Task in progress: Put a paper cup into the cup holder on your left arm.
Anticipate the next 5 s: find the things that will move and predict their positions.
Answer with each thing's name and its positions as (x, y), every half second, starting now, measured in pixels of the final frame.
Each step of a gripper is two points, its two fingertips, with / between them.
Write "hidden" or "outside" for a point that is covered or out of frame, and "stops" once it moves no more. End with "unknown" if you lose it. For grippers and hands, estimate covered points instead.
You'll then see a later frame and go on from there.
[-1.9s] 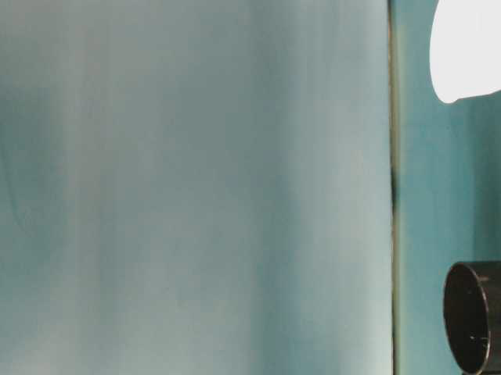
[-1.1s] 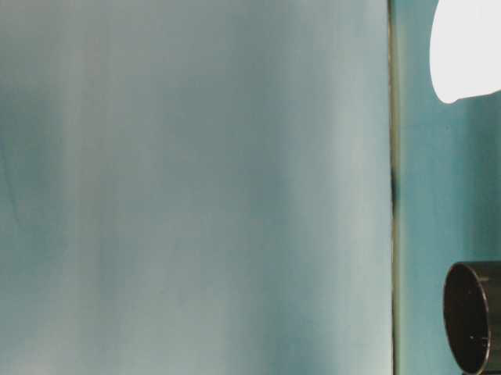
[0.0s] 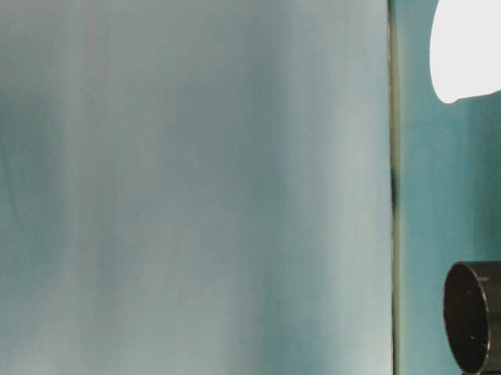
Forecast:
black metal cup holder with handle: (478, 318) (478, 318) (478, 318) (477, 317) (475, 306) (470, 258) (465, 211) (464, 179) (470, 177) (474, 176) (478, 176)
left gripper: outside outside outside outside outside outside outside (480, 237)/(468, 236) (491, 236)/(479, 235) (499, 235)/(488, 235) (499, 236)/(492, 234)

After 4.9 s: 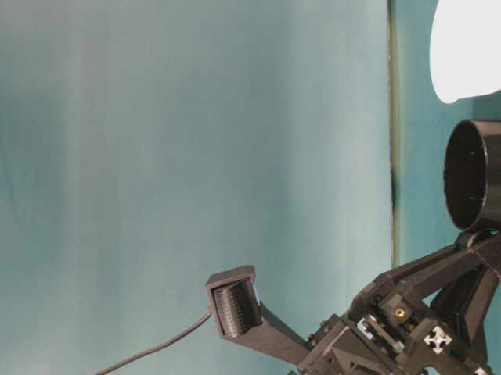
white paper cup: (468, 48) (468, 48) (468, 48) (468, 48) (468, 48) (468, 48) (468, 48) (464, 48) (440, 83) (415, 118) (391, 153)
left gripper: (499, 235)/(493, 235) (499, 241)/(485, 229) (499, 259)/(496, 244) (499, 277)/(472, 271) (491, 323)/(455, 310) (488, 335)/(451, 320) stops
right gripper: outside outside outside outside (420, 41)/(413, 42) (453, 47)/(448, 45) (491, 47)/(484, 48) (480, 53)/(475, 51) (445, 85)/(440, 84) (409, 118)/(405, 118) (373, 151)/(370, 152)

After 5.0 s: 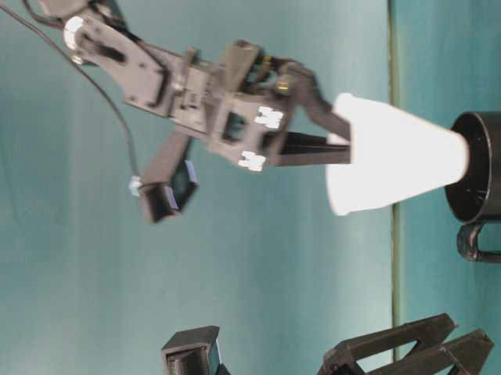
white paper cup: (390, 155) (423, 159) (449, 161) (449, 158) (447, 169) (447, 168) (447, 162) stops
left gripper: (488, 336)/(452, 320) (487, 335)/(450, 319) (486, 334)/(449, 319) (485, 334)/(449, 319) (485, 334)/(449, 319) (485, 333)/(449, 318) (484, 332)/(448, 318) (484, 331)/(448, 317) (483, 330)/(448, 316) (481, 329)/(446, 315) (480, 326)/(445, 313)
right gripper: (372, 152)/(368, 154) (408, 156)/(405, 158) (438, 159)/(435, 161) (444, 163)/(437, 163) (444, 180)/(431, 158) (436, 190)/(421, 156) (420, 177)/(407, 147) (400, 155)/(391, 132) (380, 133)/(374, 117) (359, 76)/(355, 67) (362, 43)/(358, 41)

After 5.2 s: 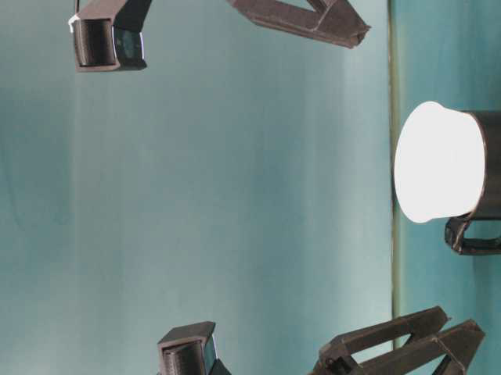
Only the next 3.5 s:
right gripper: (364, 37)/(359, 38) (367, 34)/(360, 37) (368, 32)/(362, 36) (377, 24)/(369, 29) (384, 18)/(374, 24) (387, 15)/(377, 23) (393, 13)/(380, 20) (387, 20)/(377, 26)

